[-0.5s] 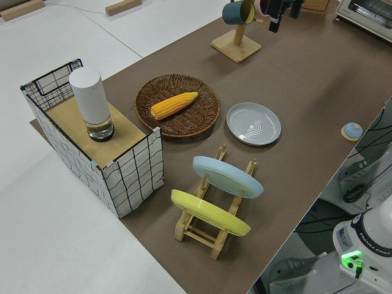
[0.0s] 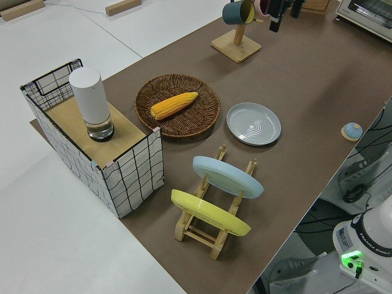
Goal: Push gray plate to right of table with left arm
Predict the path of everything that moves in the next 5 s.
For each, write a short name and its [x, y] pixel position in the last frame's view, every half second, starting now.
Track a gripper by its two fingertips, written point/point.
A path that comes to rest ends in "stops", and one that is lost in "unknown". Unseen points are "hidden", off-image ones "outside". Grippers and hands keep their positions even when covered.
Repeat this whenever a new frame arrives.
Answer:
black robot gripper: [273, 32]/[294, 17] [272, 33]/[292, 18] [270, 34]/[290, 19] [261, 48]/[280, 32] [240, 86]/[257, 68] [237, 109]/[252, 90] [234, 131]/[248, 112] [232, 148]/[244, 131] [237, 145]/[244, 134] [241, 141]/[244, 137] [246, 135]/[249, 132]

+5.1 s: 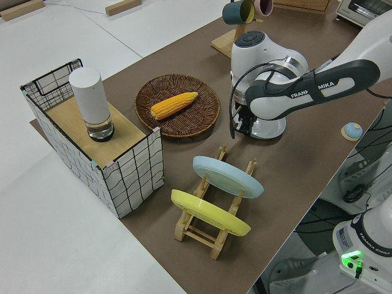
gray plate: [259, 118] [278, 105] [296, 92] [311, 82] [318, 76] [326, 71] [330, 67] stops
black robot gripper: [246, 135]/[249, 131] [266, 122]/[269, 118] [287, 109]/[289, 105] [303, 99]/[306, 95] [312, 93]/[315, 89] [321, 87]/[324, 84] [325, 84]/[330, 77] [321, 86]/[333, 70] [304, 76]/[318, 58] [285, 62]/[299, 45] [266, 49]/[281, 32]

